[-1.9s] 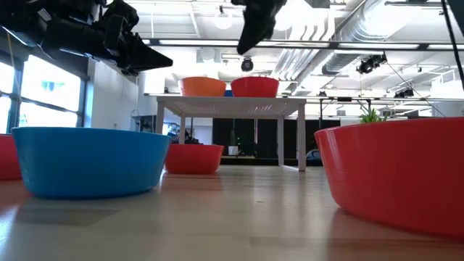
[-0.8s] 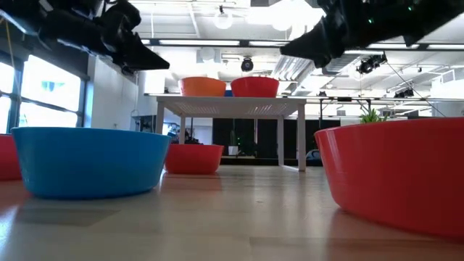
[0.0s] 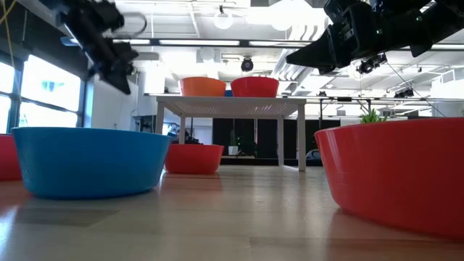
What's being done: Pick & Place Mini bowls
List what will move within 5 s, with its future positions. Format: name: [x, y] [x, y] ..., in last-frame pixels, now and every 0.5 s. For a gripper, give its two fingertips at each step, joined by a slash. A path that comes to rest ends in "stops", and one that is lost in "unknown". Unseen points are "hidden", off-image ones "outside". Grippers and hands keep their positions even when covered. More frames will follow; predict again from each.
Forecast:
orange bowl: hidden hidden hidden hidden hidden [140, 50] [180, 36] [202, 61] [203, 64] [201, 70] [203, 78]
robot's left gripper: [130, 94]/[130, 94] [126, 129]/[131, 127] [124, 142]/[129, 142] [121, 153]/[122, 154] [119, 105]/[119, 105] [147, 35]/[147, 35] [187, 27]/[187, 27] [200, 57]/[200, 57] [202, 61]/[202, 61] [199, 71]/[199, 71] [203, 77]/[203, 77]

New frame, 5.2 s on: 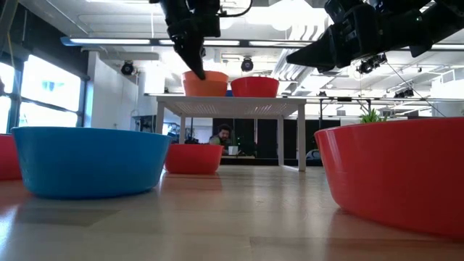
red bowl: [193, 159] [193, 159] [193, 159] [193, 159] [193, 159] [193, 159] [193, 158] [193, 158] [238, 158] [294, 157] [308, 162]
robot's left gripper: [203, 81]/[203, 81] [204, 73]/[204, 73] [202, 75]/[200, 72] [202, 42]/[202, 42] [187, 35]/[187, 34] [161, 54]/[161, 54] [152, 70]/[152, 70] stops
robot's right gripper: [287, 59]/[287, 59] [287, 59]/[287, 59] [287, 59]/[287, 59] [287, 59]/[287, 59] [285, 58]/[285, 58] [284, 56]/[284, 61] [241, 101]/[240, 100] [213, 143]/[210, 137] [220, 155]/[220, 155] [311, 152]/[311, 152] [312, 108]/[312, 111]

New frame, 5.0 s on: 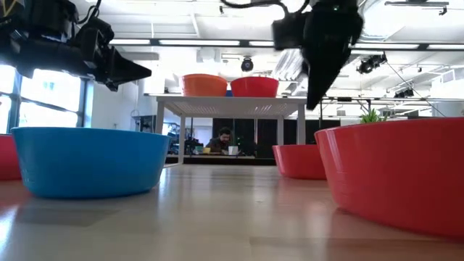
red bowl: [308, 162] [308, 162] [312, 162] [282, 81] [260, 59] [255, 73] [254, 83] stops
robot's left gripper: [151, 72]/[151, 72] [151, 74]/[151, 74] [151, 74]/[151, 74] [151, 74]/[151, 74] [151, 74]/[151, 74] [151, 76]/[151, 76] [151, 76]/[151, 76] [150, 77]/[150, 77] [149, 81]/[149, 81] [147, 79]/[147, 79] [139, 69]/[139, 69]
robot's right gripper: [312, 108]/[312, 111] [324, 140]/[331, 143] [323, 157]/[326, 158] [294, 100]/[294, 101] [269, 51]/[269, 51] [265, 77]/[265, 77] [260, 82]/[262, 84] [259, 61]/[259, 62] [254, 45]/[254, 45] [290, 36]/[290, 36] [299, 48]/[299, 48]

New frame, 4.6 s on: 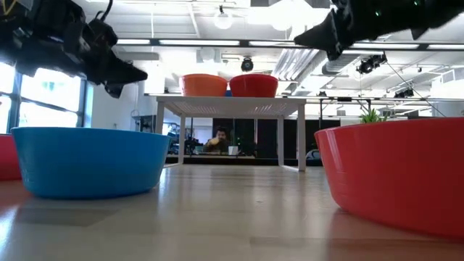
blue bowl: [91, 162] [91, 162] [91, 162] [100, 162] [122, 160] [144, 158] [152, 158] stops
robot's left gripper: [146, 75]/[146, 75] [136, 71]/[136, 70] [128, 91]/[122, 81] [117, 141]/[112, 132] [127, 147]/[126, 147] [151, 146]/[151, 146] [154, 125]/[155, 125] [143, 113]/[131, 112] [133, 138]/[123, 138] [125, 139]/[118, 139] [132, 151]/[123, 153]
robot's right gripper: [294, 40]/[294, 40] [299, 48]/[299, 48] [300, 50]/[300, 50] [302, 58]/[302, 58] stops

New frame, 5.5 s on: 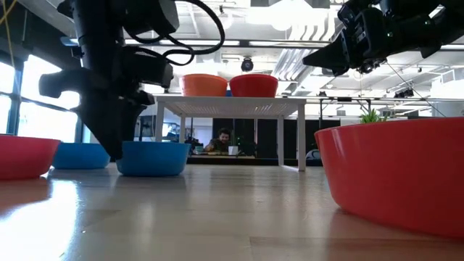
blue bowl: [151, 158] [171, 107] [190, 57] [211, 42] [225, 75] [228, 86] stops
robot's left gripper: [127, 157]/[117, 160] [149, 96]/[148, 96] [182, 4]/[182, 4] [219, 35]/[219, 35] [232, 73]/[232, 73] [234, 84]/[234, 84] [234, 84]/[234, 83] [231, 85]/[231, 84] [231, 83]/[230, 82] [232, 46]/[232, 46] [231, 39]/[231, 39]
robot's right gripper: [303, 61]/[303, 61] [303, 61]/[303, 61] [303, 62]/[303, 62] [303, 61]/[303, 61] [303, 62]/[303, 62] [303, 62]/[303, 62] [303, 63]/[303, 63] [303, 63]/[303, 63] [303, 63]/[303, 63] [304, 66]/[304, 66] [308, 74]/[308, 74]

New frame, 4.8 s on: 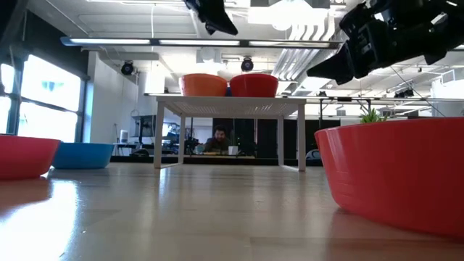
red bowl: [407, 175] [407, 175] [407, 175] [407, 175] [407, 175] [371, 163] [334, 151] [302, 144] [291, 162] stops
robot's left gripper: [236, 35]/[236, 35] [210, 38]/[210, 38] [184, 53]/[184, 53] [169, 60]/[169, 60] [164, 65]/[164, 65] [164, 67]/[164, 67] [164, 69]/[164, 69] [164, 70]/[164, 70] [164, 73]/[164, 73] stops
robot's right gripper: [307, 73]/[307, 73] [307, 70]/[307, 70] [320, 87]/[320, 88] [346, 66]/[340, 83] [372, 115]/[362, 131] [372, 160]/[368, 165] [336, 143]/[336, 143] [312, 144]/[312, 144] [301, 147]/[306, 150] [306, 115]/[300, 118] [316, 161]/[306, 157]

